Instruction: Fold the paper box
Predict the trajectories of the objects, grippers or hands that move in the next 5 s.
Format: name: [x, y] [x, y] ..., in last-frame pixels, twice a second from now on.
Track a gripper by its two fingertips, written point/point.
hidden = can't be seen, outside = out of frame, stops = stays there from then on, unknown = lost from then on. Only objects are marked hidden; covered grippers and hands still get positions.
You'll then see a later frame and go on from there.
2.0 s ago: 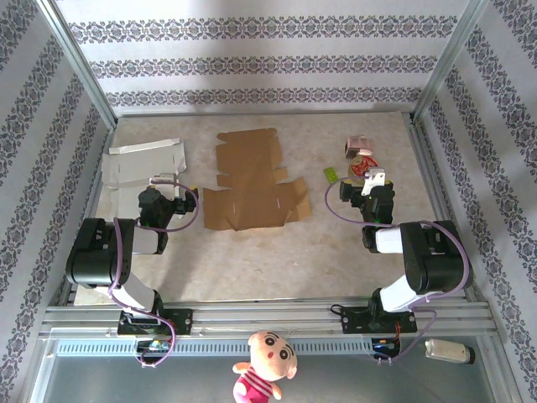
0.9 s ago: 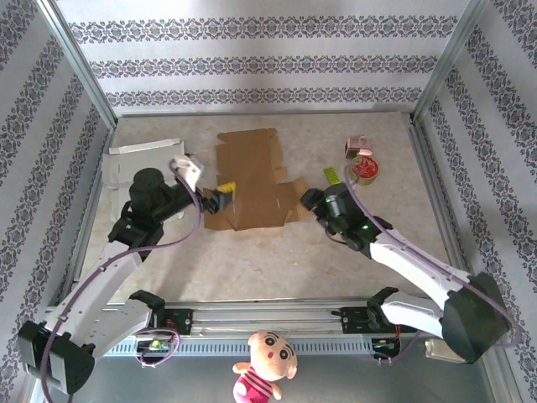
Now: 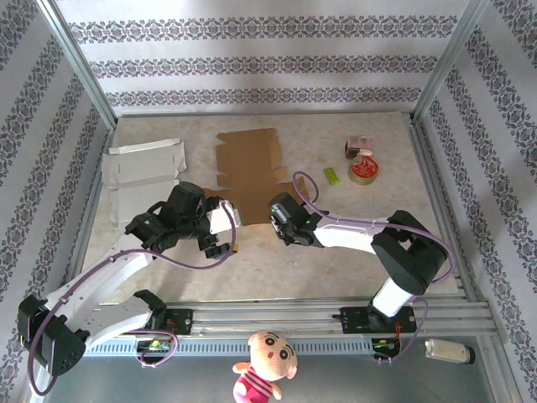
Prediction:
brown cardboard box: [254, 182] [257, 174] [262, 164] [272, 154] [286, 133] [288, 125] [280, 156] [271, 187] [269, 198] [274, 186] [278, 187]
robot's left gripper: [229, 212]/[237, 245] [219, 173]/[243, 198] [231, 136]/[255, 164] [256, 137]/[264, 153] [261, 126]/[261, 126] [228, 92]/[228, 92] [220, 163]/[220, 163] [230, 170]/[231, 170] [231, 166]/[231, 166] [197, 150]/[220, 150] [226, 162]/[233, 151]
robot's right gripper: [275, 219]/[278, 225] [306, 193]/[306, 193] [314, 142]/[314, 142] [309, 137]/[309, 137] [299, 142]/[321, 114] [351, 98]/[391, 87] [319, 123]/[344, 117] [276, 157]/[283, 138] [276, 150]/[276, 149] [275, 138]/[275, 138] [278, 145]/[278, 145]

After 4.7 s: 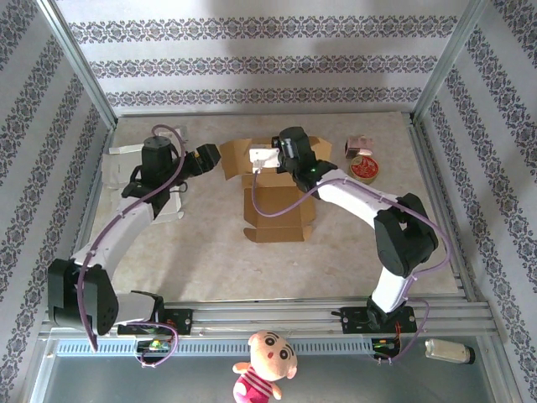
robot's left gripper: [201, 157]/[218, 151] [237, 152]/[243, 141] [248, 152]/[252, 143] [257, 153]/[261, 146] [227, 160]/[239, 156] [234, 191]/[246, 187] [252, 178]/[258, 176] [246, 175]/[257, 173] [211, 153]/[229, 155] [230, 159]/[237, 161] [239, 154]/[239, 154]
robot's right gripper: [276, 142]/[276, 142] [276, 148]/[276, 147] [276, 150]/[276, 150] [276, 150]/[277, 149] [277, 151]/[277, 150] [277, 151]/[277, 150] [277, 152]/[277, 151] [277, 152]/[277, 151] [277, 152]/[277, 151] [276, 153]/[277, 150] [264, 160]/[273, 132]

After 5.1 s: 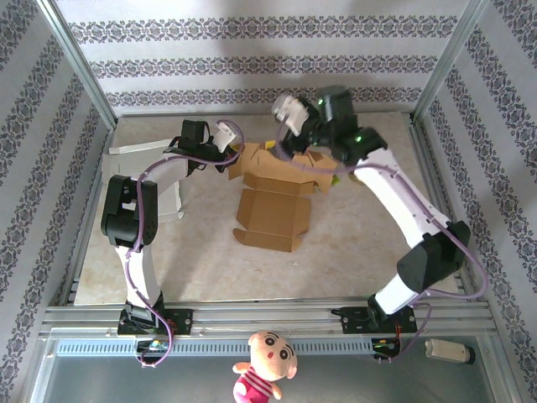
brown cardboard box: [278, 192] [279, 193] [279, 195] [277, 198] [276, 198] [275, 197] [271, 194] [255, 199] [258, 210] [265, 211] [269, 207]
robot's left gripper: [240, 154]/[240, 154] [243, 154]/[243, 155] [244, 159]/[244, 160] [245, 158]/[245, 158] [249, 158]/[250, 158] [250, 159]/[251, 159] [256, 157]/[256, 157] [260, 133]/[262, 134] [261, 156]/[262, 157] [263, 151]/[263, 152] [264, 147]/[264, 148]
robot's right gripper: [268, 143]/[285, 114] [288, 145]/[302, 143] [285, 158]/[294, 158] [282, 160]/[289, 160] [282, 160]/[290, 160] [284, 158]/[291, 157] [284, 157]/[292, 156] [293, 153]/[303, 155] [284, 165]/[292, 167] [289, 172]/[298, 168] [299, 163]/[300, 162]

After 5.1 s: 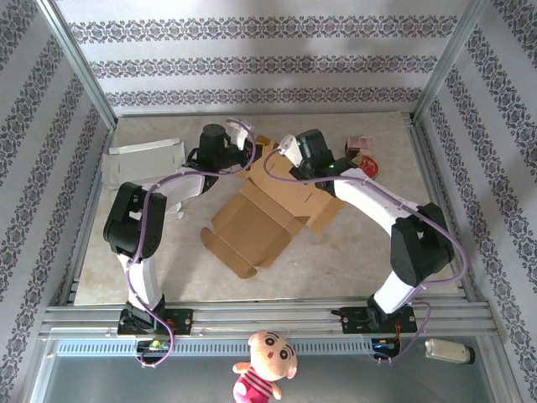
brown cardboard box: [270, 206] [271, 201] [269, 190] [271, 192] [269, 196] [268, 199] [268, 200] [268, 201] [267, 202] [262, 202] [259, 202]
robot's left gripper: [264, 146]/[264, 146] [257, 146]/[258, 146] [253, 146]/[256, 147] [251, 163]/[256, 165] [235, 176]/[247, 180] [205, 144]/[222, 147] [227, 160]/[239, 170] [241, 163]/[250, 174] [246, 163]/[254, 173] [250, 167]/[256, 174] [258, 166]/[259, 167]
robot's right gripper: [299, 161]/[300, 160] [293, 151]/[293, 151] [283, 138]/[283, 137] [282, 150]/[282, 149] [277, 157]/[277, 156] [275, 157]/[276, 156] [273, 158]/[273, 157] [272, 158]/[272, 157] [269, 164]/[269, 162] [269, 165]/[269, 164] [264, 173]/[268, 167]

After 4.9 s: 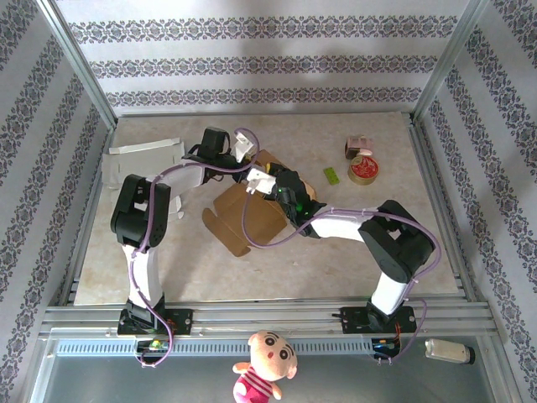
brown cardboard box: [258, 202] [261, 200] [268, 205] [264, 202] [270, 199] [277, 197] [275, 198] stops
robot's left gripper: [256, 166]/[259, 169] [259, 166]/[259, 166] [265, 170]/[268, 173] [265, 170]/[269, 174] [260, 170]/[261, 171] [245, 174]/[257, 177] [236, 159]/[262, 160] [241, 159]/[261, 151] [248, 161]/[260, 156] [243, 163]/[256, 158] [241, 163]/[255, 157]
robot's right gripper: [267, 169]/[269, 166] [286, 157]/[309, 139] [278, 154]/[290, 159] [276, 166]/[285, 170] [289, 148]/[302, 155] [315, 138]/[332, 149] [302, 152]/[319, 164] [293, 160]/[306, 171] [286, 156]/[294, 164] [283, 153]/[295, 164] [301, 174]/[313, 183]

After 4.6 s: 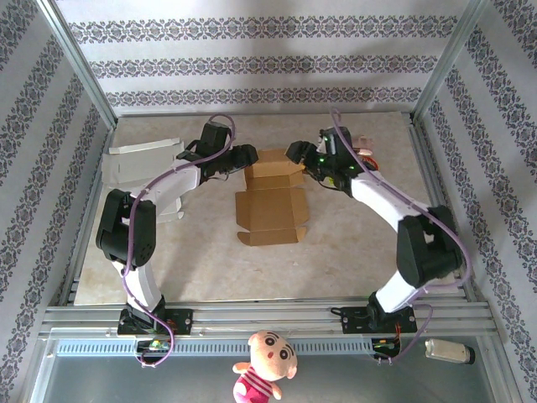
brown cardboard box: [273, 196] [273, 195] [273, 194] [273, 194] [272, 195] [272, 195] [272, 195] [267, 187] [262, 179] [262, 178] [264, 174]
robot's left gripper: [242, 163]/[255, 157] [241, 163]/[255, 157] [240, 164]/[255, 158] [240, 164]/[255, 158] [240, 163]/[255, 158] [240, 163]/[255, 158] [231, 158]/[249, 153] [266, 200]/[266, 200] [271, 196]/[271, 196] stops
robot's right gripper: [289, 153]/[302, 164] [298, 178]/[311, 187] [297, 178]/[307, 184] [290, 171]/[296, 173] [282, 176]/[289, 178] [306, 173]/[326, 177] [305, 161]/[319, 162] [308, 167]/[311, 167] [305, 171]/[308, 171] [304, 170]/[307, 171] [295, 170]/[299, 172]

